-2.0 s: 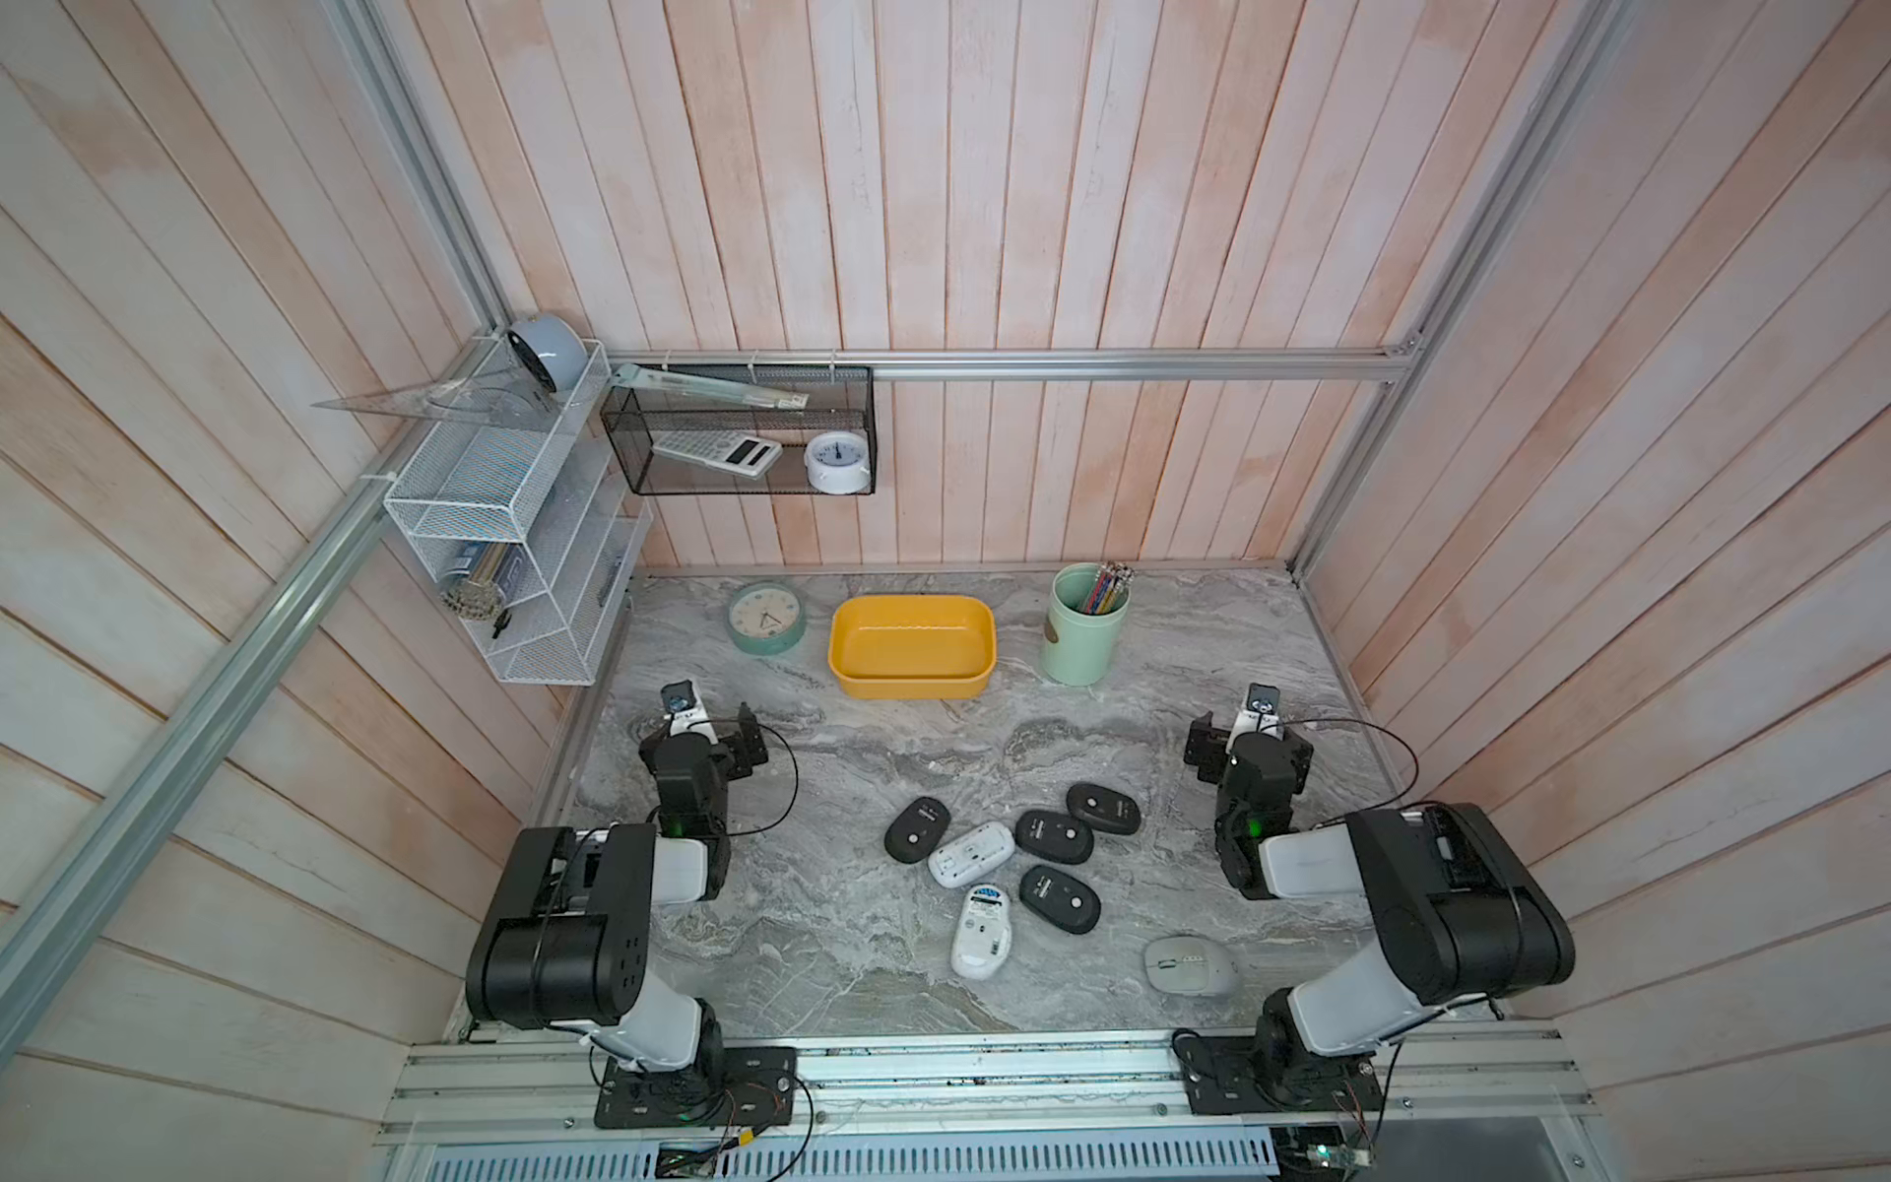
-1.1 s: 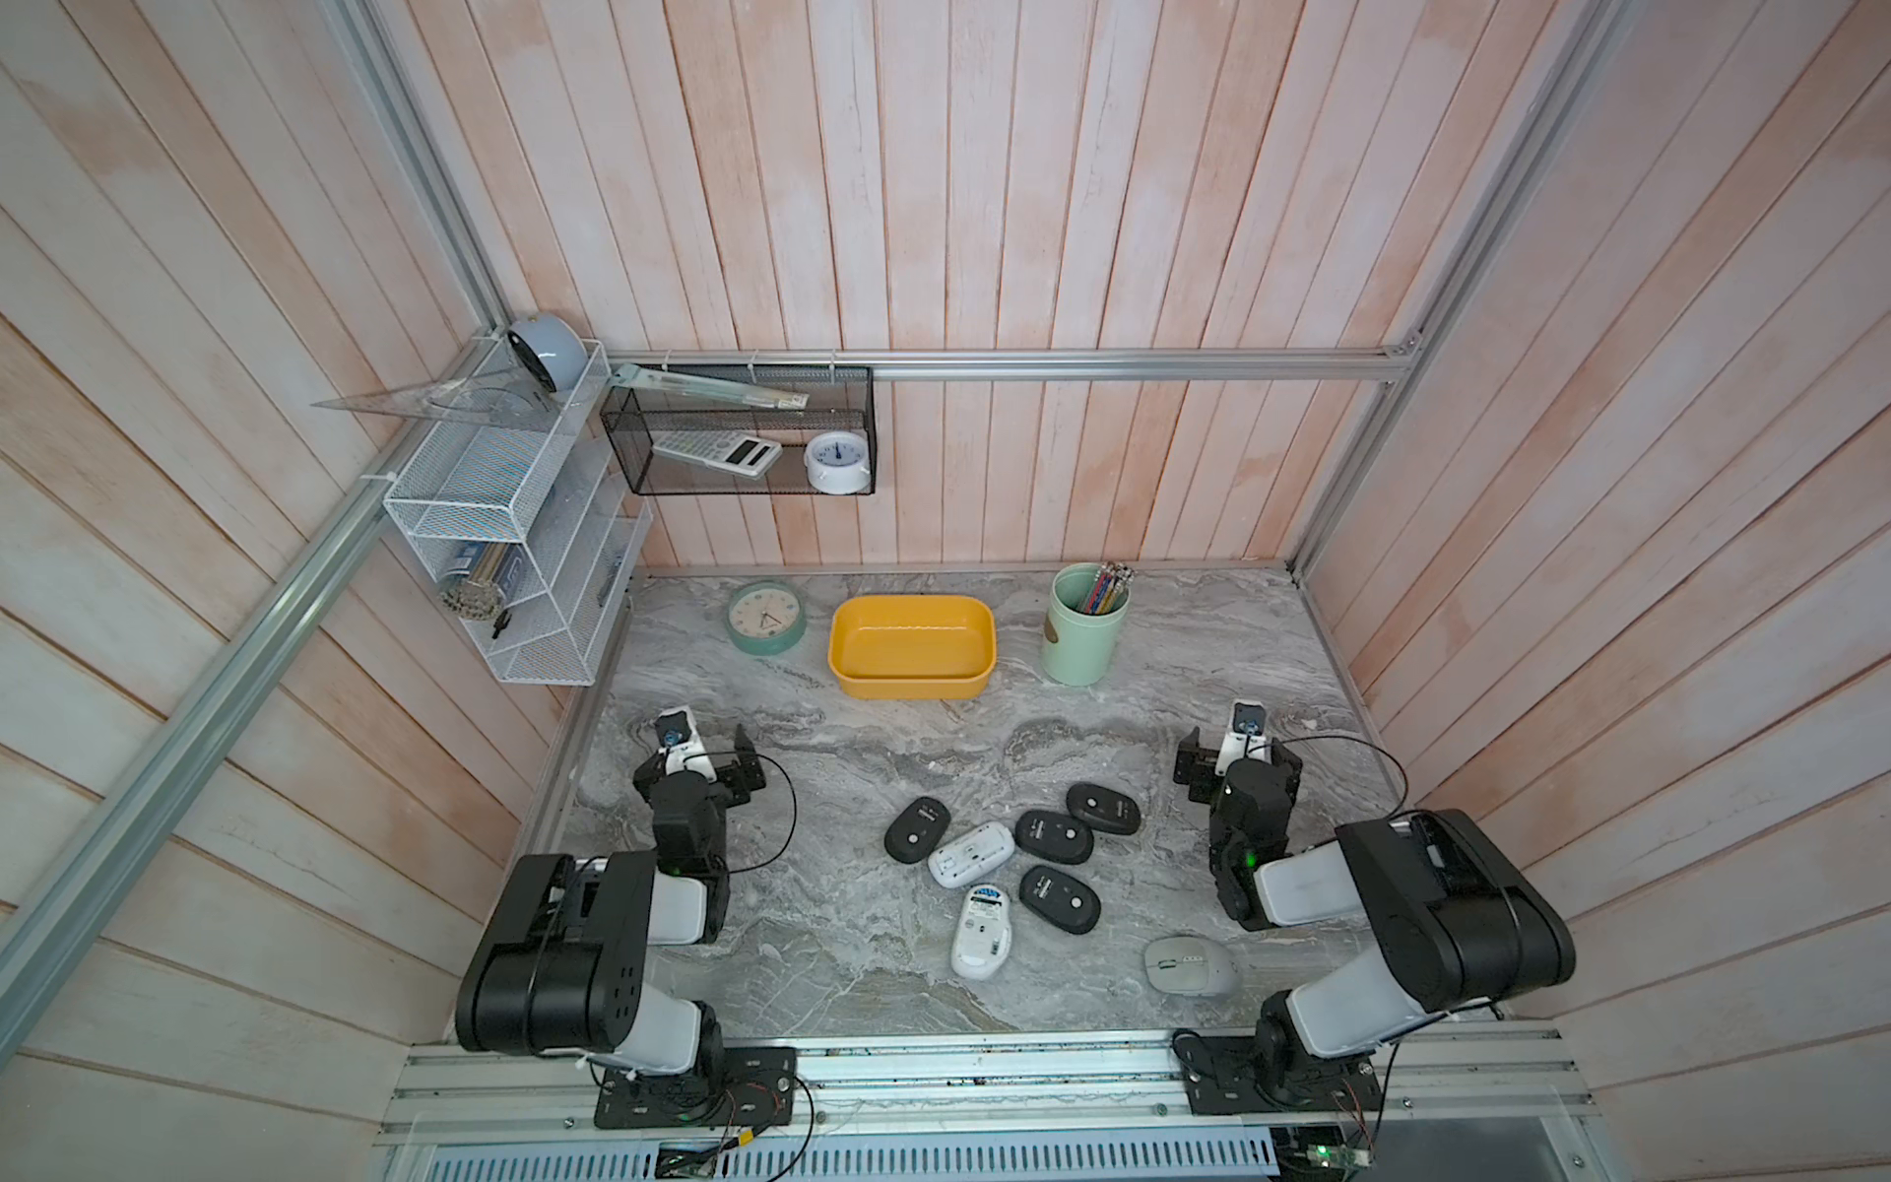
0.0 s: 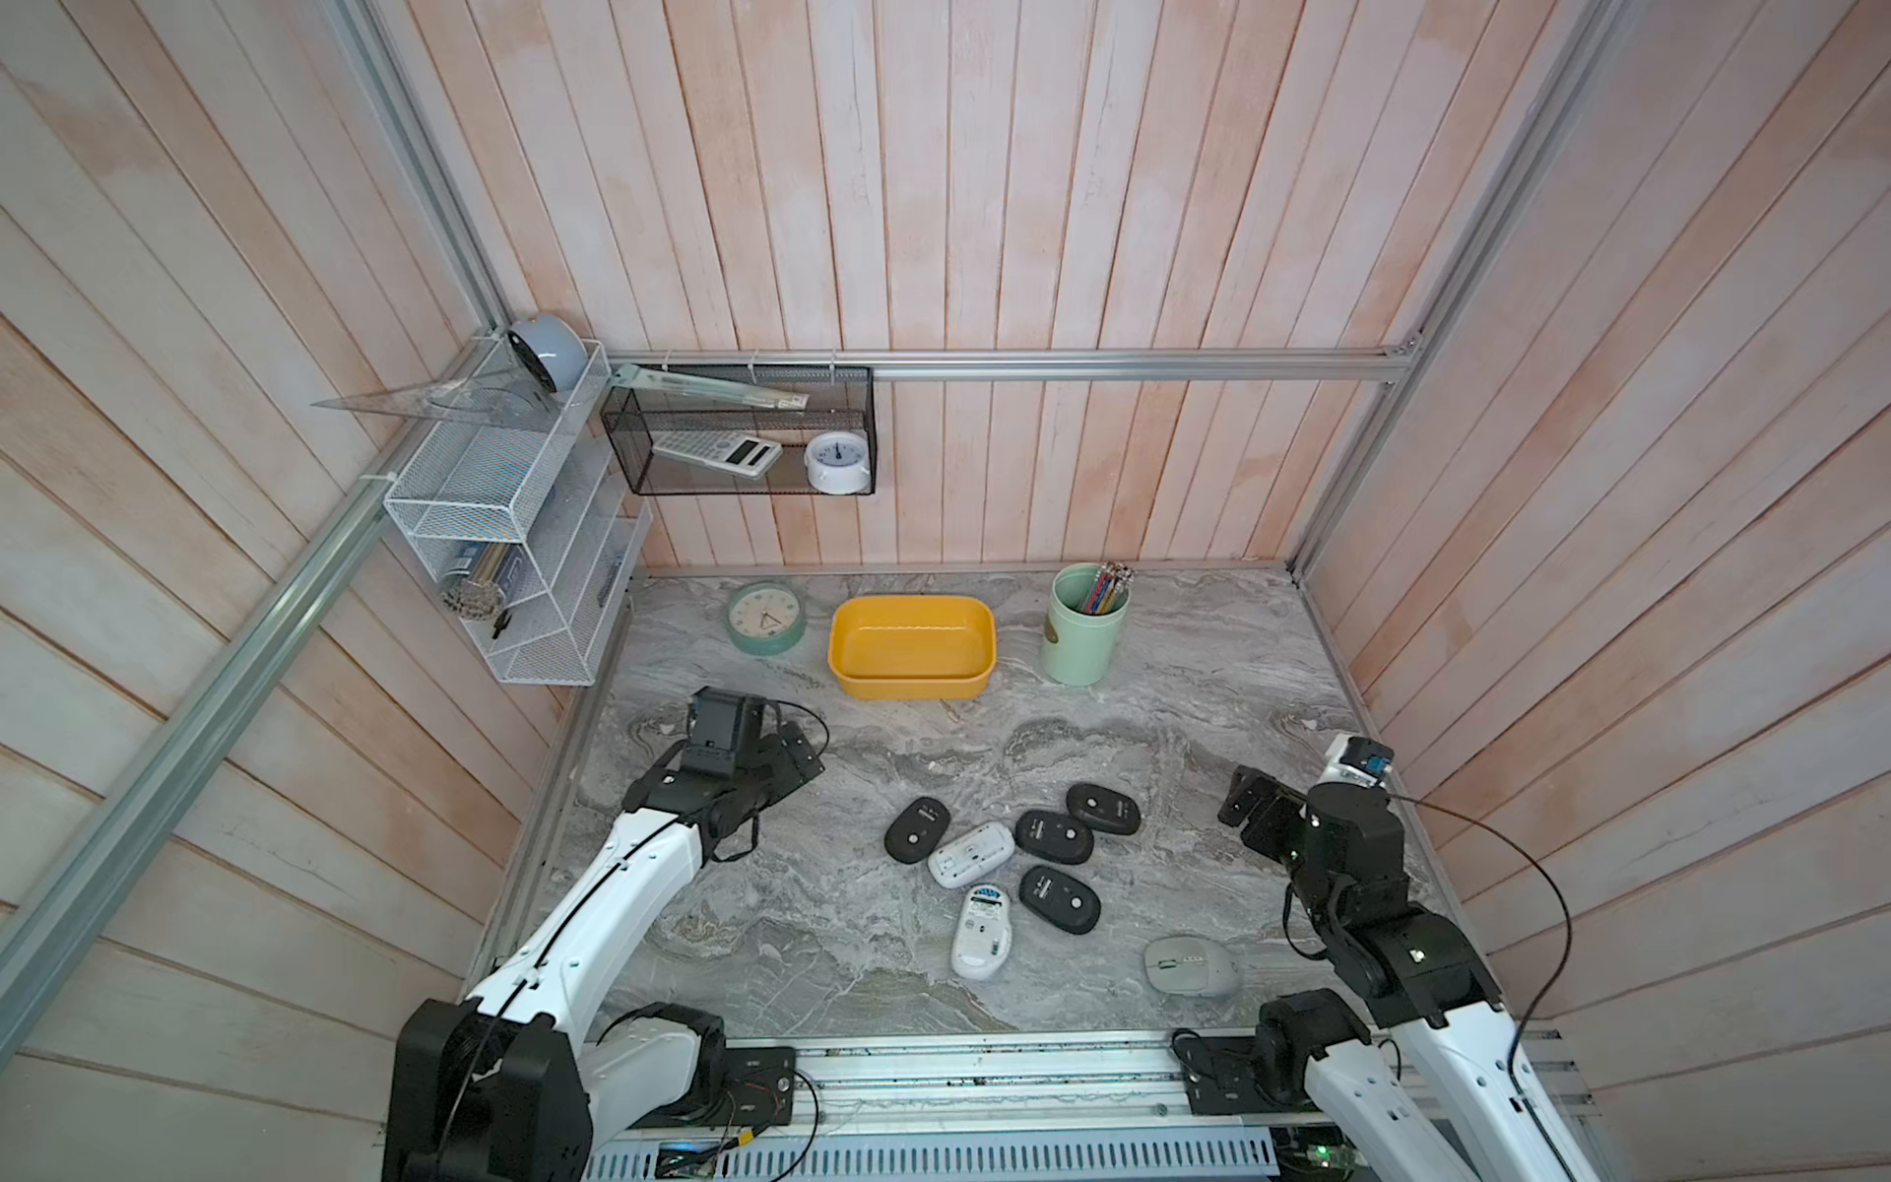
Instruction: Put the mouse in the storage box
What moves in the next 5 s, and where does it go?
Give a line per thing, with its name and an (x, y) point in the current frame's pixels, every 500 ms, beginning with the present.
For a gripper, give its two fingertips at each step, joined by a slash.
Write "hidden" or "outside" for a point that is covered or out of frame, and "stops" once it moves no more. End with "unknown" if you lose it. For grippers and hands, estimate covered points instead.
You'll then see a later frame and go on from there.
black mouse: (919, 830) (919, 830) (919, 830) (928, 829) (940, 815) (929, 784) hidden hidden hidden hidden (875, 632)
robot's left gripper: (746, 793)/(808, 751) (818, 837)/(890, 822) (863, 837)/(918, 830) (901, 841)/(941, 836) (926, 830)/(951, 825) (911, 805)/(934, 802) (903, 733)/(926, 732) (865, 649)/(889, 649) (862, 617)/(884, 620) (859, 620)/(877, 628) (864, 636)/(878, 647)
robot's right gripper: (1238, 769)/(1313, 807) (1174, 796)/(1244, 822) (1149, 804)/(1215, 824) (1144, 805)/(1210, 822) (1146, 803)/(1212, 821) (1148, 801)/(1215, 819) stops

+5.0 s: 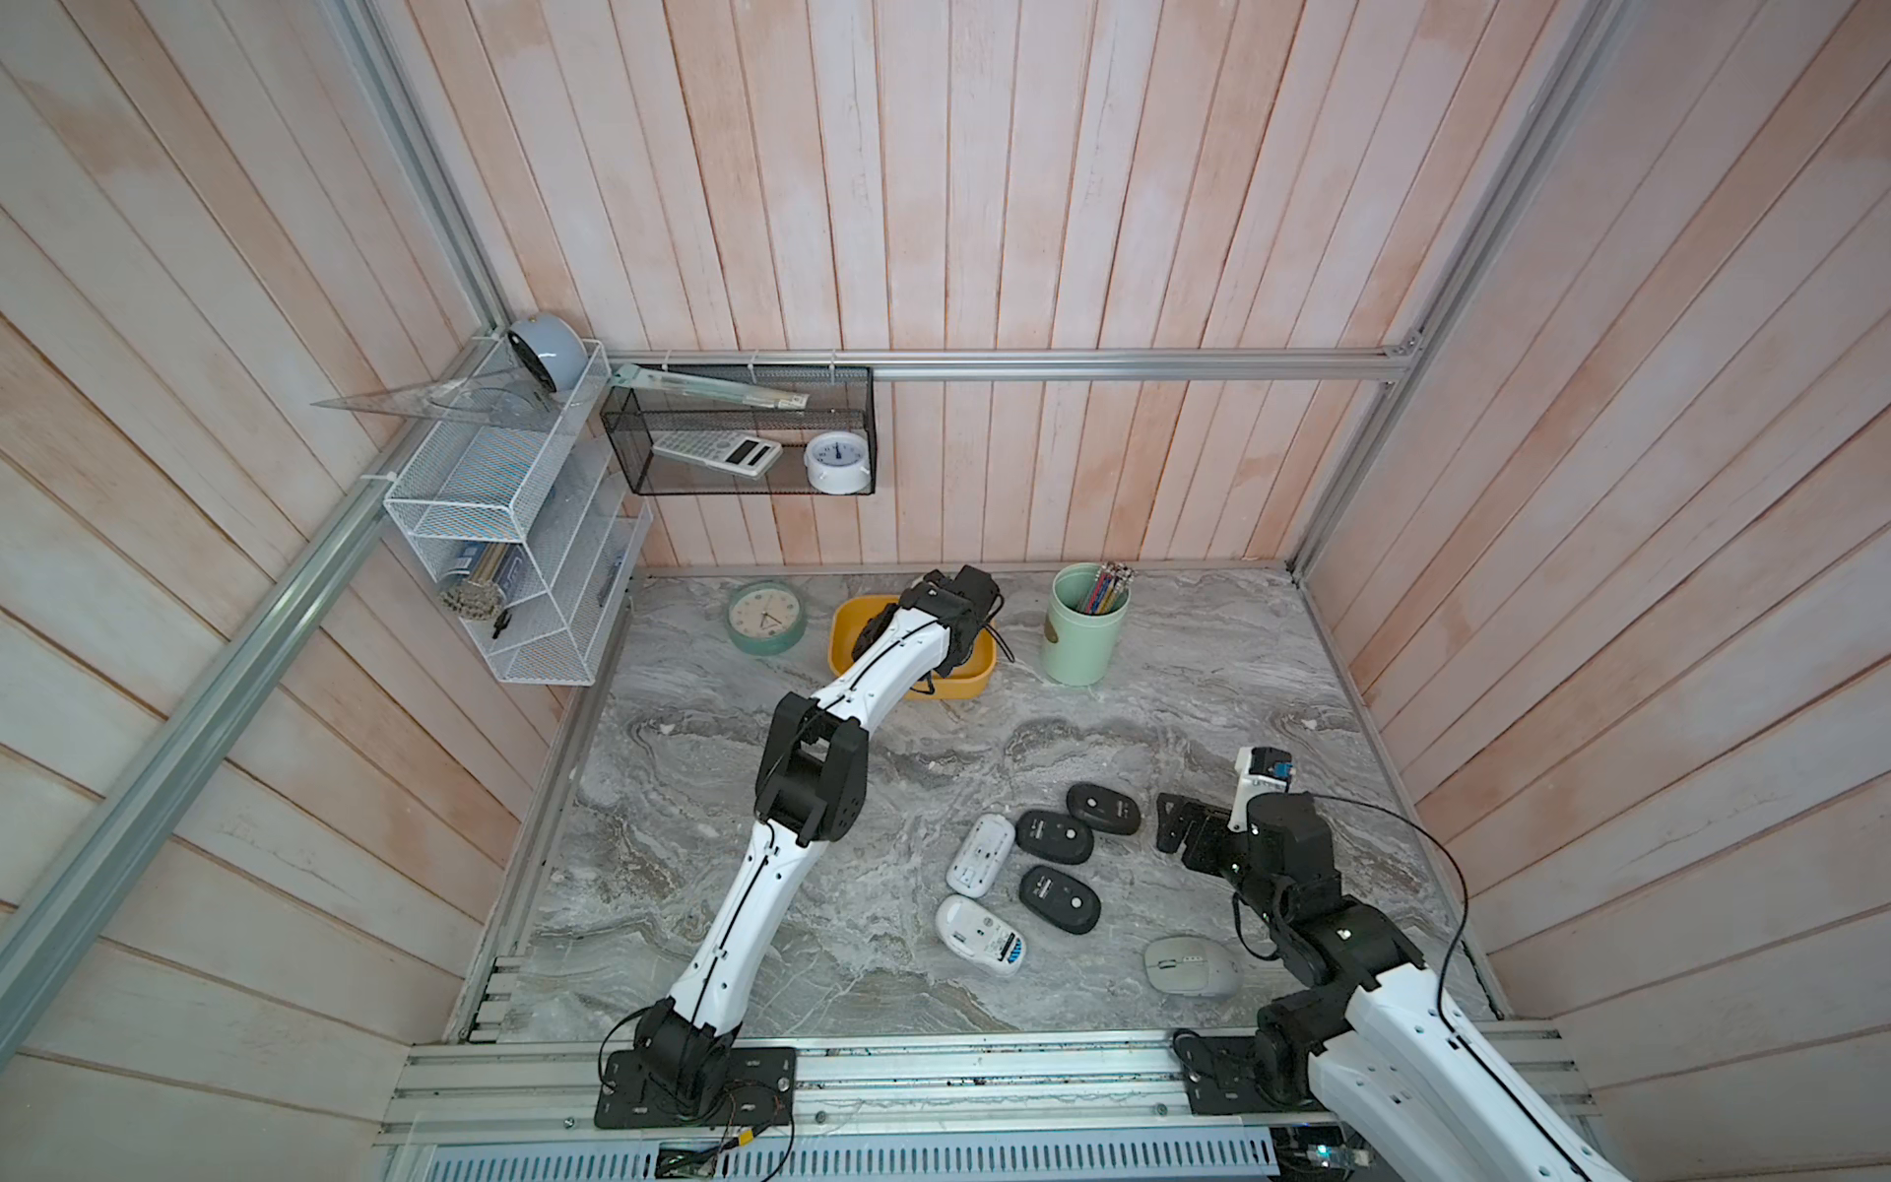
robot's left gripper: (863, 636)/(877, 647) (860, 638)/(883, 656) (873, 647)/(903, 666) (843, 645)/(898, 651) (681, 784)/(744, 747) (676, 806)/(739, 763) stops
robot's right gripper: (1160, 798)/(1228, 816) (1159, 798)/(1226, 816) (1157, 800)/(1225, 816) (1140, 808)/(1209, 821) (1001, 838)/(1069, 827) (958, 847)/(1012, 837) (968, 851)/(1021, 849) (947, 845)/(996, 843) (935, 833)/(975, 838) (963, 827)/(983, 826) (968, 671)/(989, 667)

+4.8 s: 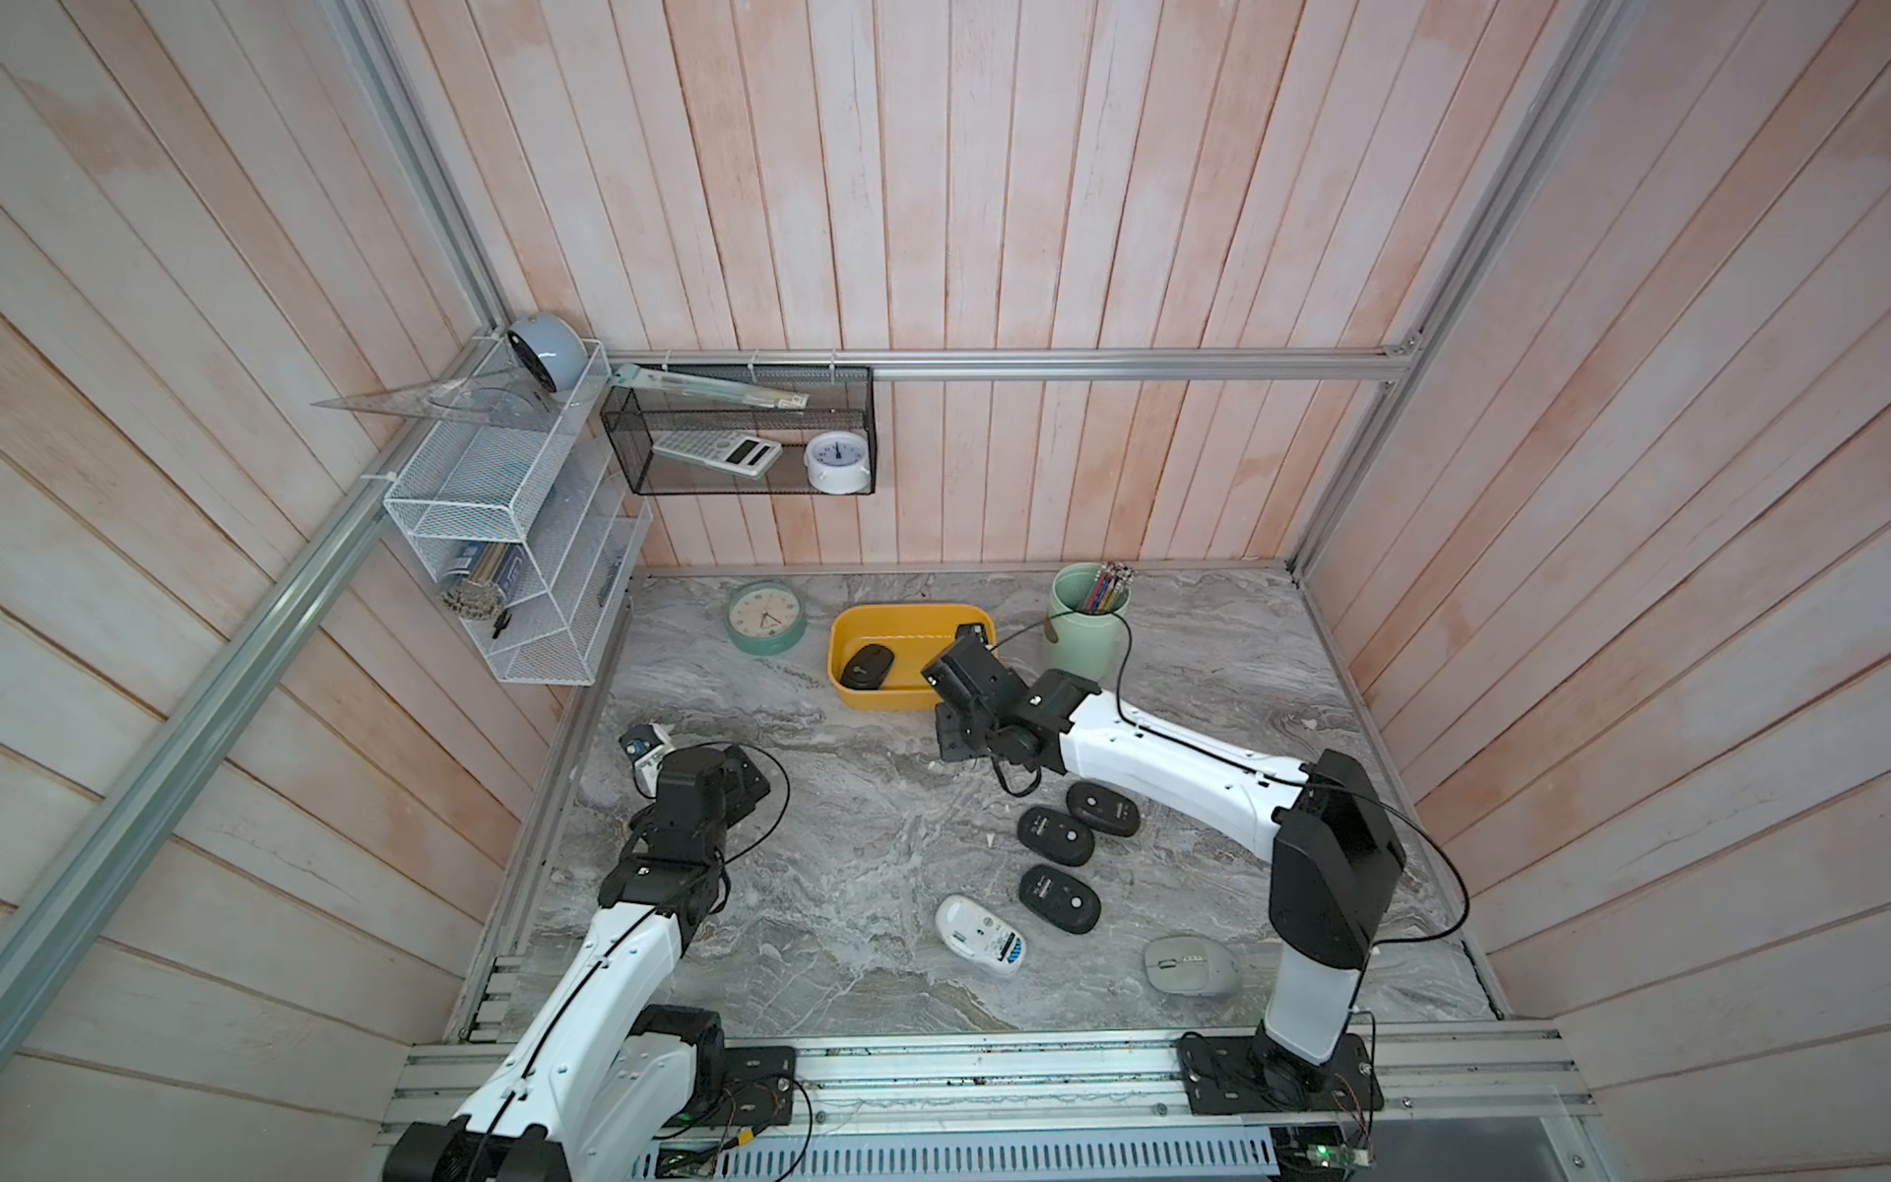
robot's left gripper: (674, 800)/(738, 755) (673, 798)/(737, 753) (675, 801)/(739, 755) (677, 805)/(742, 760) (678, 805)/(743, 760) (691, 804)/(755, 762) (765, 801)/(829, 764) (853, 892)/(928, 883) (900, 915)/(973, 921) (936, 929)/(994, 935) (981, 914)/(1013, 915)
robot's right gripper: (952, 728)/(973, 725) (959, 647)/(978, 640) (951, 635)/(967, 626) (952, 656)/(969, 642) (938, 668)/(968, 642) (935, 631)/(981, 605) (1032, 715)/(1090, 695) (1111, 806)/(1175, 796) stops

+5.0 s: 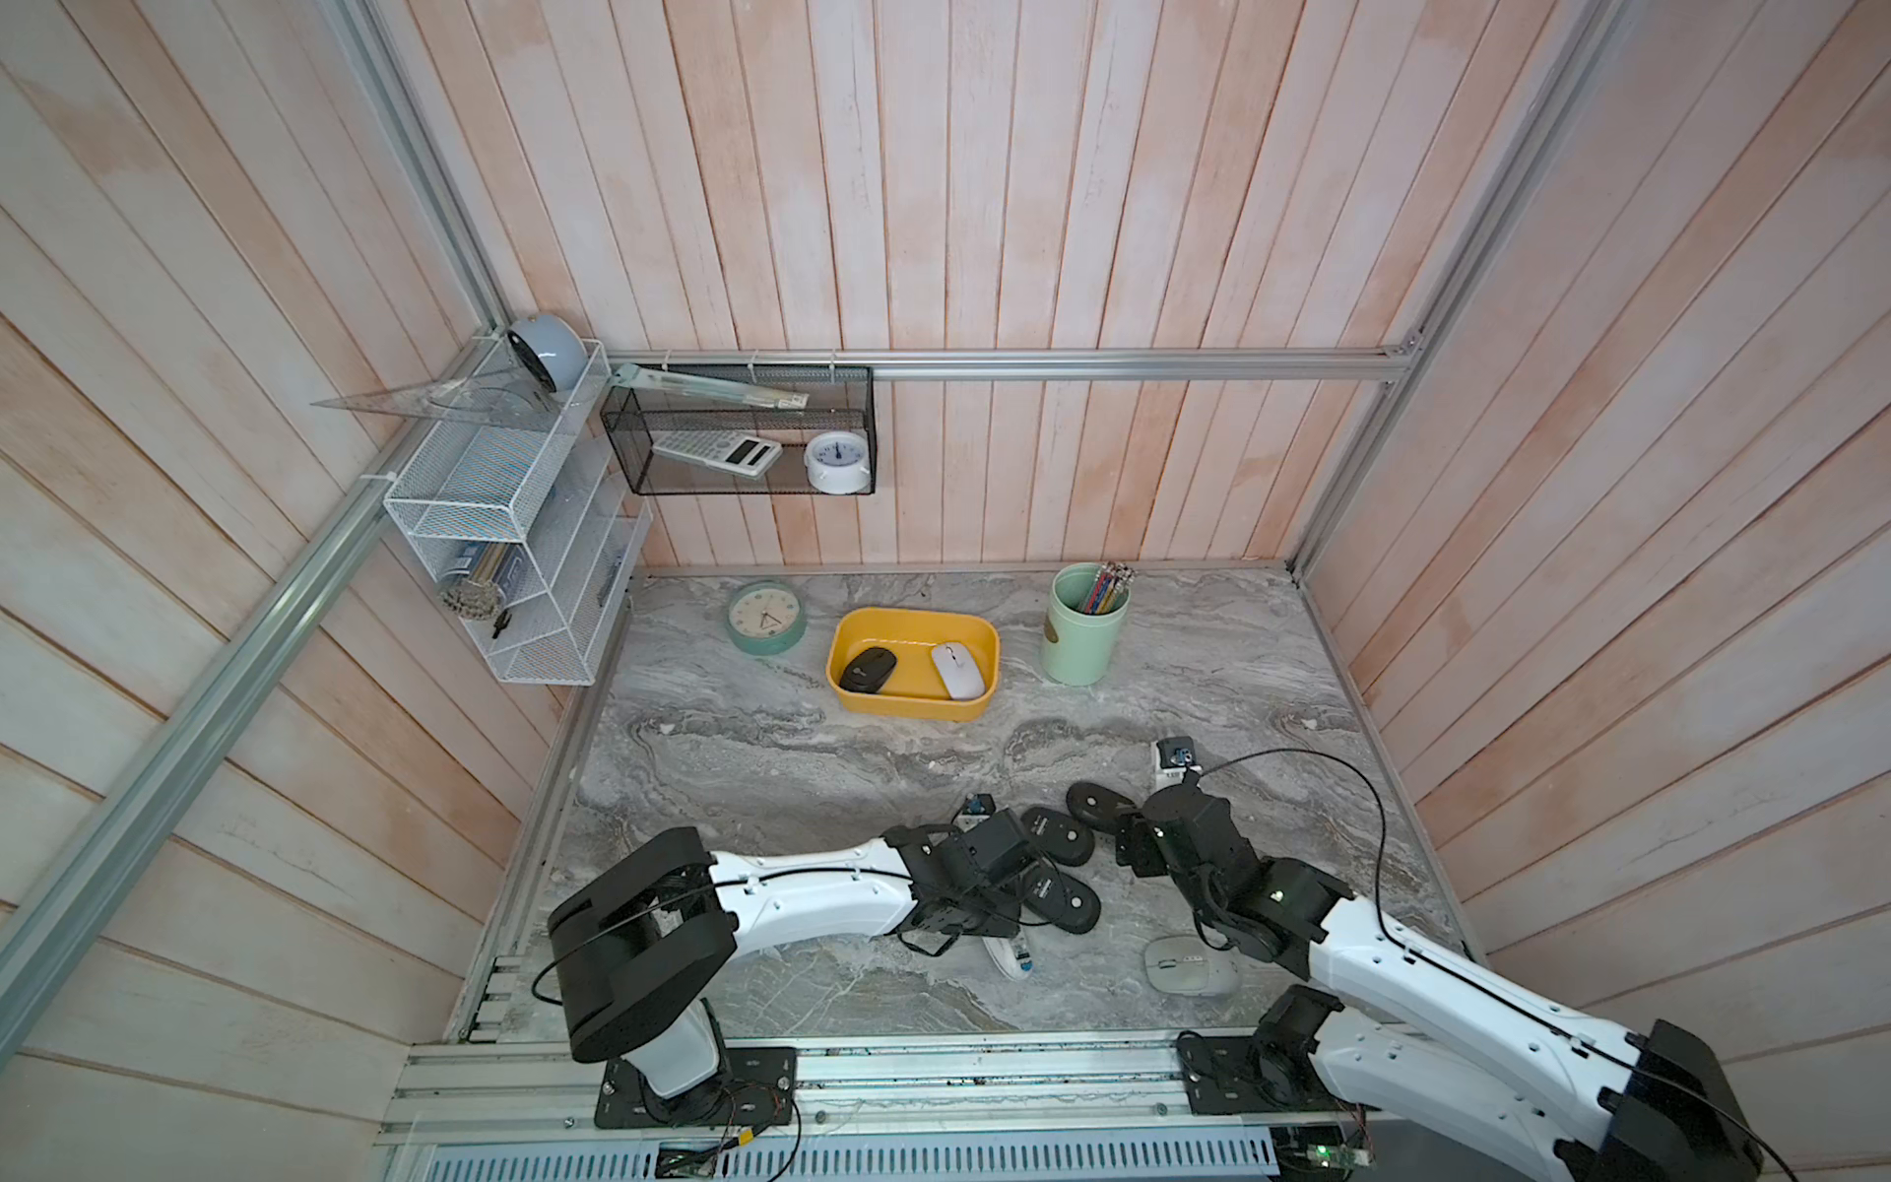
white mouse with blue label: (999, 937) (959, 890) (900, 771) hidden hidden hidden (925, 653) (925, 658) stops
robot's left gripper: (981, 913)/(1013, 915) (963, 896)/(989, 897) (880, 731)/(907, 729) (852, 649)/(876, 652) (867, 600)/(888, 606) (907, 612)/(924, 622) (911, 620)/(927, 631) (912, 630)/(931, 644) (910, 640)/(934, 653) (907, 640)/(951, 650) (832, 648)/(897, 640)

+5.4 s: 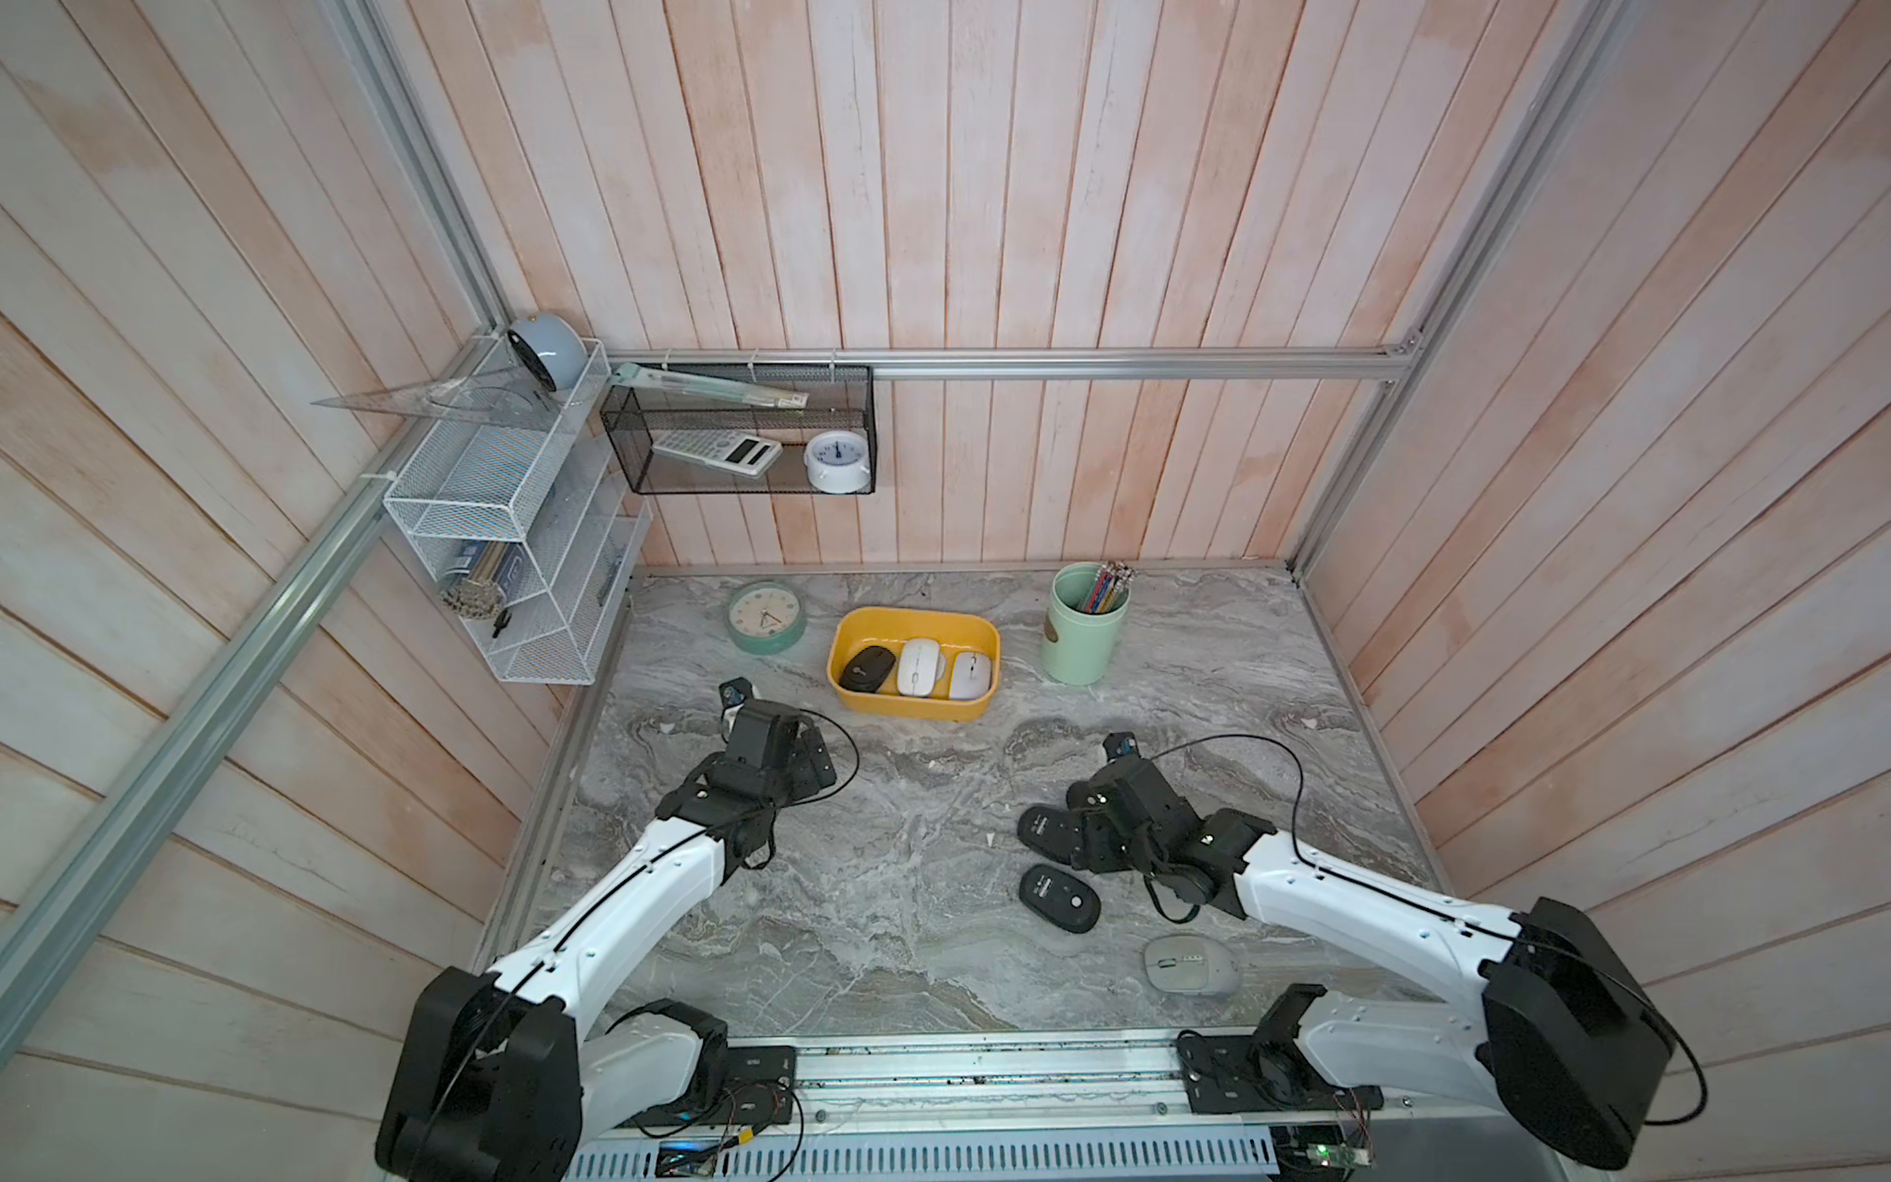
black mouse: (1055, 836) (1052, 836) (1048, 837) (1046, 845) (1046, 856) (1041, 866) (1035, 840) (1031, 781) (981, 678) (944, 662) (940, 660)
black mouse: (1061, 898) (1061, 898) (1059, 899) (1055, 905) (1055, 918) (1052, 930) stops
robot's right gripper: (1069, 830)/(1131, 823) (1040, 827)/(1099, 827) (1021, 825)/(1067, 827) (1018, 830)/(1064, 833) (1017, 843)/(1068, 847) (1023, 852)/(1055, 857) (1029, 847)/(1047, 850) (1019, 760)/(1038, 758) (976, 656)/(994, 648) (939, 618)/(952, 606) (925, 656)/(939, 631)

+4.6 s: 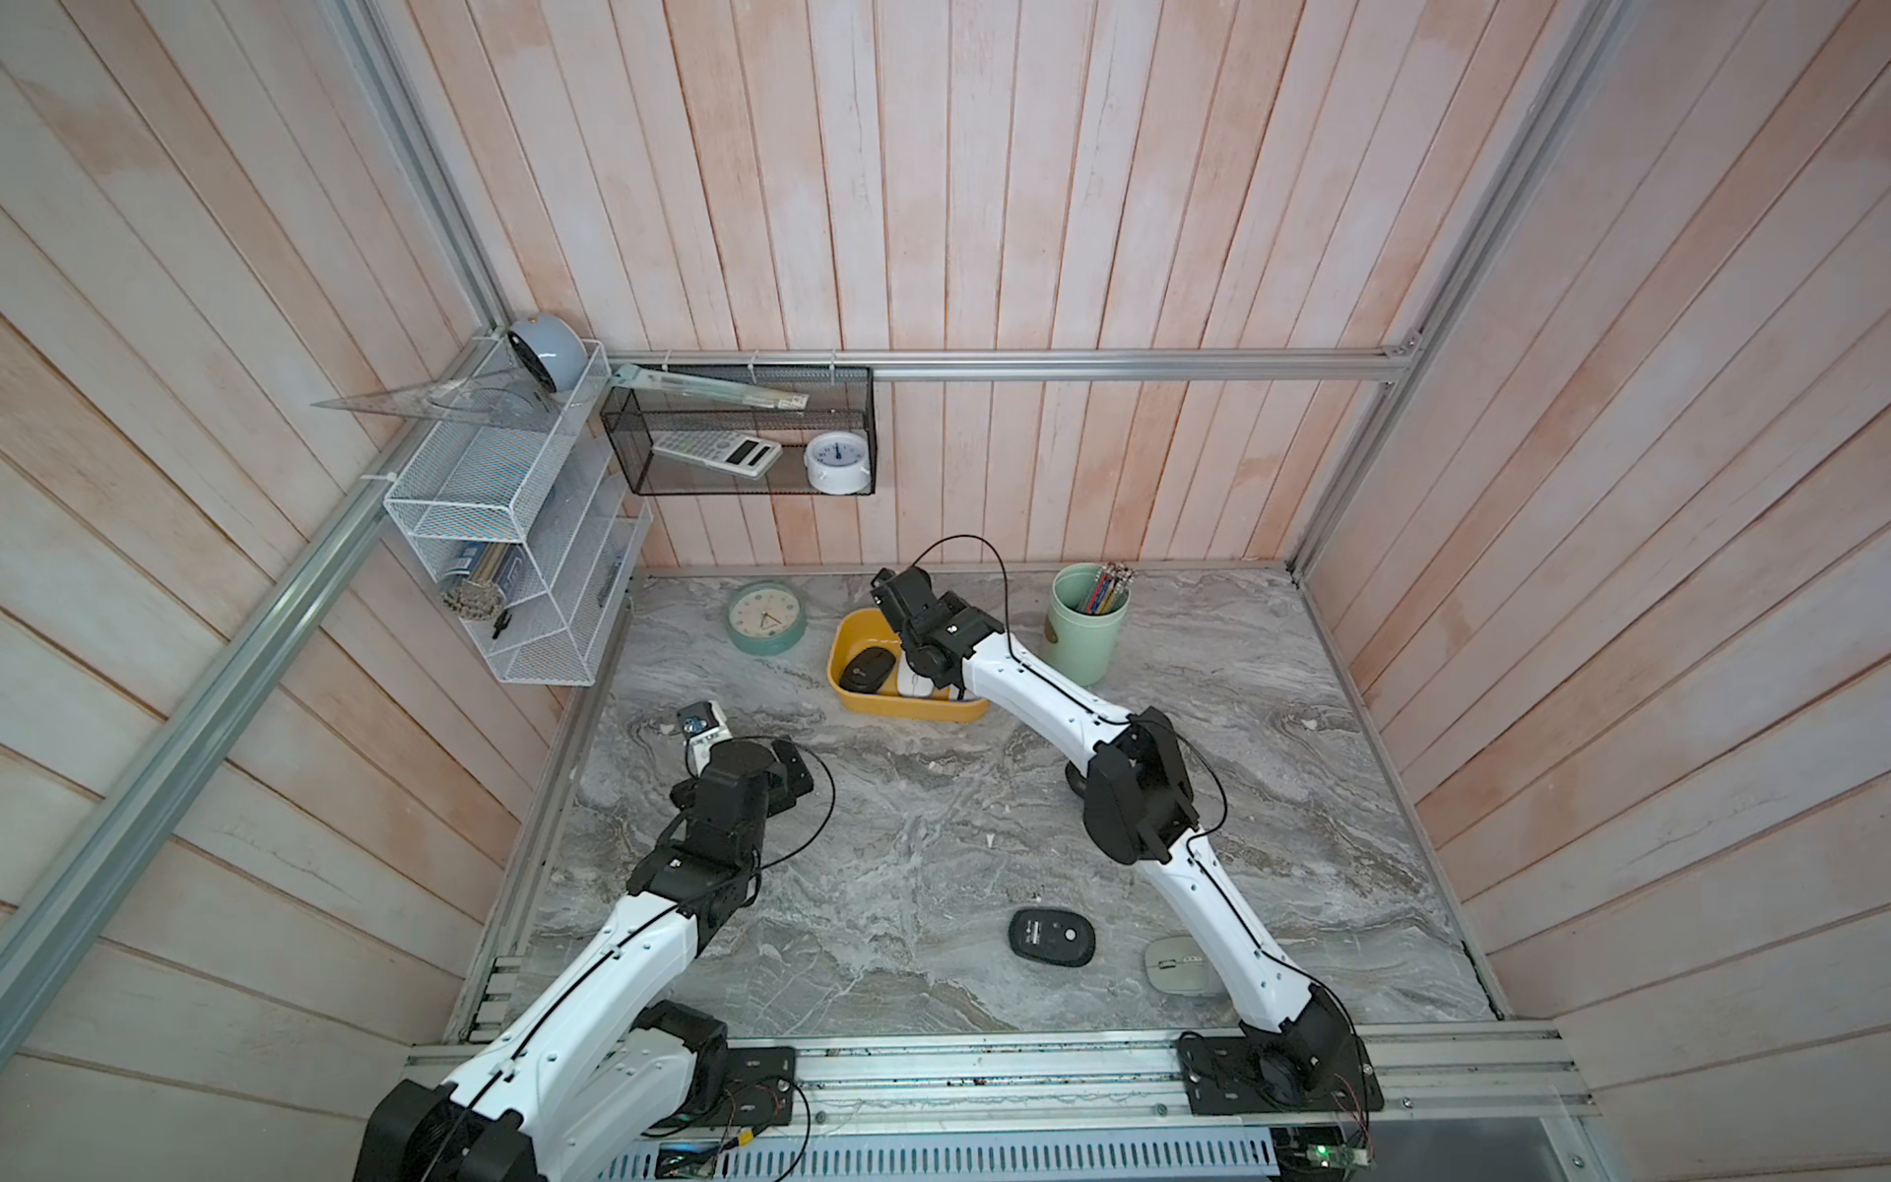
black mouse: (1099, 783) hidden hidden (1099, 783) (1099, 783) (1099, 783) (1099, 783) (1101, 783) (1107, 783) (1093, 780) (1013, 728)
robot's left gripper: (715, 771)/(786, 741) (715, 772)/(786, 741) (727, 777)/(797, 749) (783, 786)/(850, 763) (886, 797)/(955, 780) (970, 776)/(1033, 751) (1036, 775)/(1087, 757) (1062, 785)/(1105, 771) (1089, 771)/(1111, 763) (1081, 768)/(1102, 761) (1019, 717)/(1042, 713)
robot's right gripper: (939, 624)/(951, 612) (919, 657)/(938, 624) (912, 649)/(946, 615) (1013, 666)/(1068, 641) (1143, 761)/(1208, 757) (1207, 812)/(1272, 828) stops

